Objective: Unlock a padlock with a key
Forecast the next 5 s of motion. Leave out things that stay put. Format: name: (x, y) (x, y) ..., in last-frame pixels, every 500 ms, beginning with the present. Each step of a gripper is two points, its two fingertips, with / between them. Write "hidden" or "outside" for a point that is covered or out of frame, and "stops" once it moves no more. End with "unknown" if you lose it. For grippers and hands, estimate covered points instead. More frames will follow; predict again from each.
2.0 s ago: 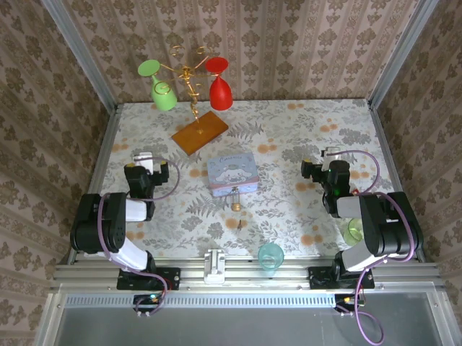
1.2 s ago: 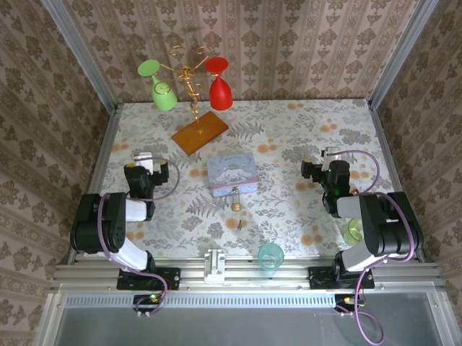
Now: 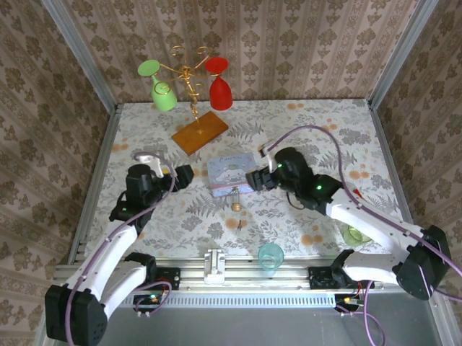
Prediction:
small metal key: (240, 225) hidden hidden hidden hidden hidden hidden hidden (239, 197) (244, 192) (238, 174)
robot's left gripper: (167, 169)/(188, 165) (192, 196)/(211, 192) (194, 198)/(212, 193) (194, 200)/(212, 195) (194, 199)/(212, 194) (205, 194)/(219, 190) (234, 182)/(240, 184) (242, 185)/(246, 187) (241, 189)/(242, 190) (239, 185)/(239, 185) (235, 167)/(235, 167)
robot's right gripper: (252, 171)/(274, 160) (235, 220)/(250, 213) (236, 227)/(247, 223) (237, 226)/(244, 224) (242, 225)/(243, 224) (250, 218)/(250, 218) (247, 201)/(247, 201) (245, 196)/(245, 196) (243, 197)/(243, 197) (246, 192)/(255, 187) (241, 173)/(244, 170)

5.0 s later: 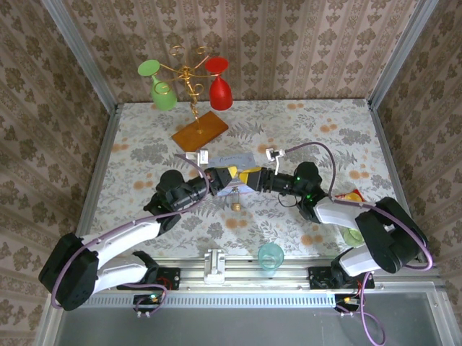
small metal key: (238, 174) (236, 174) (236, 174) (235, 174) (238, 177) (250, 192) (261, 200) (263, 203) (265, 206) (265, 208) (260, 208)
robot's left gripper: (235, 167)/(235, 167) (234, 166)/(234, 166) (234, 166)/(234, 166) (235, 166)/(235, 166) (225, 169)/(235, 169) (218, 197)/(234, 194) (225, 202)/(241, 200) (233, 202)/(250, 201) (238, 197)/(249, 196) (238, 199)/(245, 197) (242, 198)/(243, 198)
robot's right gripper: (241, 172)/(243, 170) (240, 171)/(241, 170) (238, 173)/(239, 172) (239, 172)/(239, 172) (241, 176)/(241, 176) (255, 193)/(255, 193) (266, 202)/(267, 202) (270, 206)/(270, 206) (270, 208)/(270, 208) (270, 210)/(270, 210) (265, 209)/(265, 209)

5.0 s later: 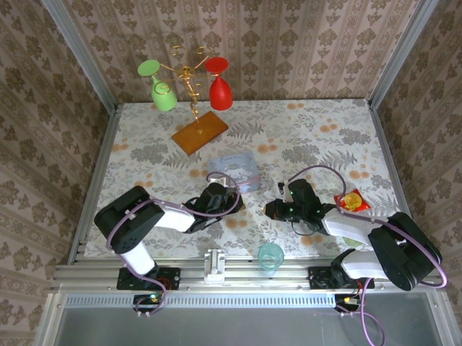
brass padlock: (240, 202) (241, 201) (243, 198) (243, 193) stops
small metal key: (261, 208) (256, 207) (252, 205) (251, 206) (251, 204) (252, 202) stops
robot's left gripper: (242, 198)/(243, 198) (243, 197)/(244, 196) (243, 192)/(244, 192) (242, 188)/(243, 188) stops
robot's right gripper: (265, 209)/(265, 209) (261, 209)/(261, 209) (256, 207)/(256, 207) (254, 208)/(255, 208) (254, 206)/(254, 206) stops

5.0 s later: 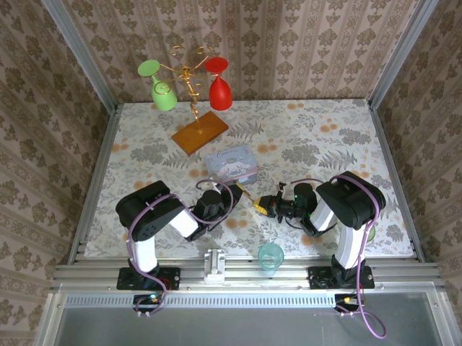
small metal key: (252, 200) (251, 198) (252, 196) (252, 193) (252, 195) (252, 197) (253, 200) (261, 202) (264, 201) (268, 198) (271, 195)
robot's left gripper: (243, 186)/(243, 186) (242, 186)/(242, 186) (242, 184)/(242, 184) (243, 183)/(243, 183) (243, 182)/(243, 182) (242, 186)/(243, 185) (241, 196)/(247, 191) (233, 187)/(245, 184) (238, 182)/(247, 180) stops
robot's right gripper: (255, 202)/(255, 202) (254, 200)/(254, 201) (254, 197)/(254, 198) (254, 195)/(254, 196) (253, 194)/(253, 195) (252, 194)/(252, 194) (253, 201)/(253, 201) (264, 203)/(265, 203) (268, 203)/(268, 203) (269, 203)/(269, 203) (274, 198)/(274, 198)

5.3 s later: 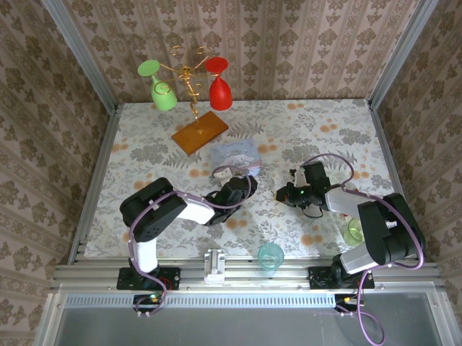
small metal key: (274, 193) (275, 192) (275, 191) (270, 189) (265, 188) (261, 187) (260, 189) (259, 195) (257, 195) stops
robot's left gripper: (245, 184)/(253, 178) (247, 185)/(253, 179) (247, 183)/(253, 179) (249, 181)/(250, 181) (247, 183)/(247, 183) (248, 188)/(248, 188) stops
robot's right gripper: (276, 197)/(276, 197) (279, 195)/(279, 195) (278, 195)/(279, 195) (277, 195)/(278, 196) (268, 198)/(268, 198) (264, 187)/(264, 187) (262, 194)/(262, 194) (262, 202)/(262, 202) (260, 199)/(260, 199) stops

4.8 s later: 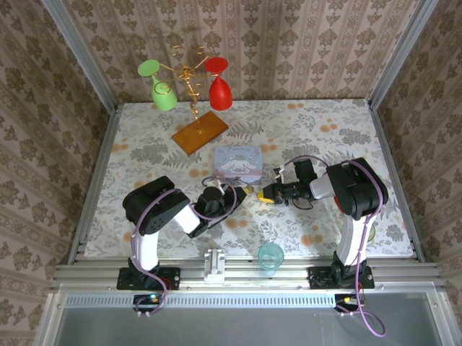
small metal key: (256, 193) (255, 193) (253, 196) (254, 194) (255, 193) (250, 193) (247, 192) (246, 191) (244, 189) (240, 176) (239, 177)
robot's left gripper: (248, 190)/(248, 190) (248, 190)/(248, 190) (247, 189)/(247, 189) (245, 191)/(248, 188) (242, 188)/(250, 184) (247, 177)/(251, 178) (246, 180)/(251, 181) (250, 181)/(250, 181) (247, 179)/(247, 179) (242, 168)/(242, 168) (240, 166)/(240, 166)
robot's right gripper: (258, 197)/(258, 197) (257, 196)/(257, 196) (254, 198)/(254, 198) (256, 198)/(256, 198) (258, 197)/(258, 197) (251, 194)/(252, 194) (250, 194)/(250, 194) (249, 194)/(249, 194) (248, 189)/(252, 188) (243, 176)/(245, 174) (241, 176)/(242, 175)

